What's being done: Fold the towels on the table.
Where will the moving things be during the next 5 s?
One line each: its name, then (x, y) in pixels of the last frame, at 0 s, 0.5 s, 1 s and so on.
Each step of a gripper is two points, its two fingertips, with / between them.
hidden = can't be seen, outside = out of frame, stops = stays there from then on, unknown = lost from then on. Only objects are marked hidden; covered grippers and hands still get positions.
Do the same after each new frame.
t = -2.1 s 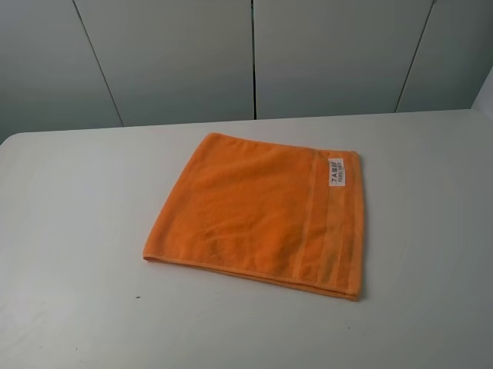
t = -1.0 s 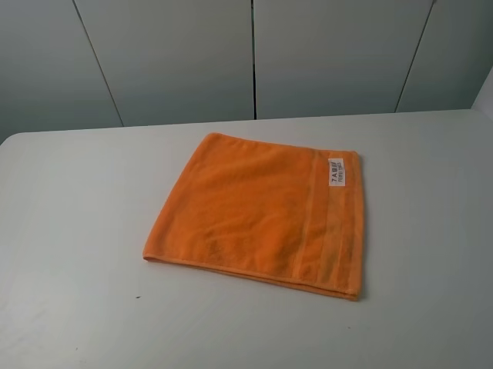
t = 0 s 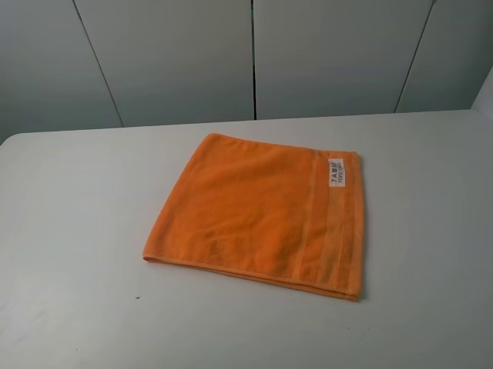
left gripper: outside (66, 170)/(71, 158) (129, 219)/(140, 211) (96, 257)/(150, 250) (86, 265)/(138, 260) (90, 271)/(139, 268) (92, 274)/(139, 272) (90, 276)/(138, 274) (96, 278)/(143, 275) (106, 281)/(150, 277) (114, 285)/(155, 282)
right gripper: outside (456, 192)/(451, 176) (368, 289)/(356, 279) (358, 337)/(333, 325) (356, 339)/(334, 326) (356, 336)/(335, 323) (350, 337)/(331, 325) (345, 336)/(328, 324) stops

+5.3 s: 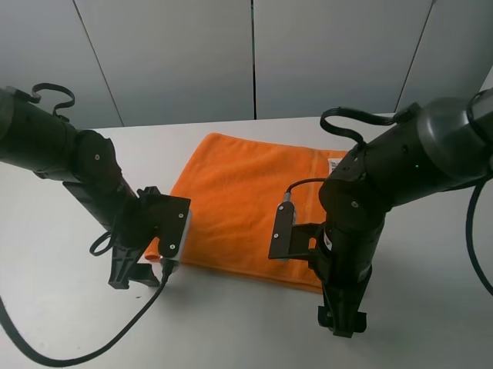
orange towel: (263, 213) (263, 213) (263, 213) (262, 214) (262, 214) (261, 207) (257, 198) (252, 190) (253, 178) (258, 169) (258, 169)
left gripper: (119, 288)/(158, 284) (121, 288)/(160, 284) (122, 288)/(161, 284) (132, 281)/(168, 261) (133, 279)/(169, 255) (117, 267)/(155, 241) (114, 243)/(150, 216) (117, 217)/(149, 189) (137, 193)/(158, 166) (164, 173)/(175, 149) (173, 171)/(180, 148)
right gripper: (343, 335)/(327, 324) (342, 335)/(326, 323) (342, 335)/(326, 323) (332, 327)/(325, 297) (331, 323)/(325, 289) (353, 311)/(342, 273) (360, 278)/(347, 241) (362, 241)/(348, 206) (363, 198)/(347, 164) (356, 173)/(343, 141) (348, 171)/(337, 143)

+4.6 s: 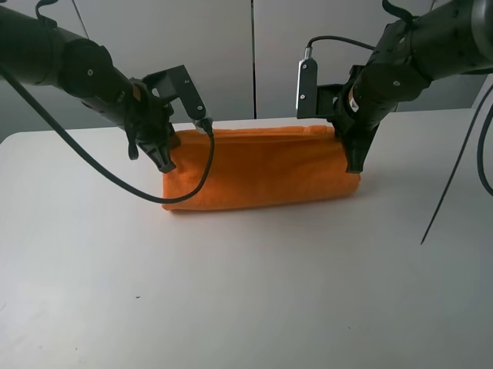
left gripper: (168, 170)/(178, 146) (174, 171)/(181, 149) (174, 179)/(180, 157) (173, 172)/(181, 153) (171, 152)/(186, 141) (158, 143)/(126, 134) (172, 181)/(136, 179) (174, 180)/(138, 179) (176, 179)/(141, 178) stops
right gripper: (354, 171)/(341, 141) (346, 171)/(336, 143) (339, 180)/(328, 151) (335, 169)/(322, 148) (331, 140)/(317, 126) (328, 118)/(374, 102) (315, 139)/(360, 138) (307, 144)/(354, 145) (300, 149)/(347, 153) (292, 154)/(341, 160) (289, 160)/(339, 161)

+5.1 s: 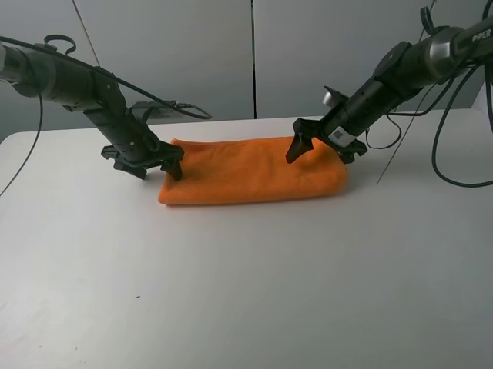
orange towel: (254, 171) (253, 167) (245, 164) (230, 167) (218, 169) (209, 170) (208, 171) stops
left gripper: (178, 179)/(144, 178) (178, 180)/(144, 178) (178, 180)/(144, 178) (178, 179)/(144, 178) (178, 179)/(144, 178) (178, 179)/(144, 178) (178, 179)/(143, 178) (144, 142)/(105, 144) (115, 94)/(71, 98) (105, 86)/(60, 92) (59, 56)/(5, 63)
right gripper: (289, 161)/(339, 161) (305, 164)/(330, 158) (288, 153)/(312, 150) (256, 149)/(281, 149) (228, 146)/(254, 149) (208, 147)/(234, 152) (206, 153)/(230, 158) (199, 147)/(225, 159) (152, 120)/(190, 157) (133, 140)/(177, 172) (223, 83)/(269, 106)

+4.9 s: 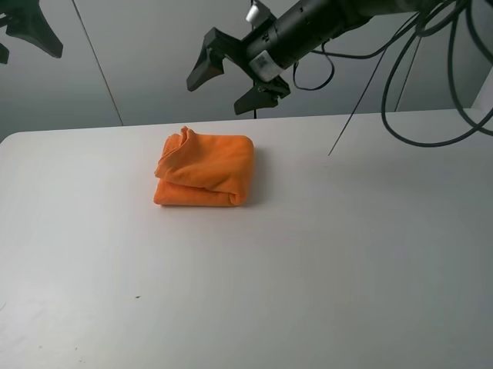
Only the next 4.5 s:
right gripper: (190, 89)/(236, 112) (398, 51)/(437, 76) outside outside outside outside outside outside outside outside

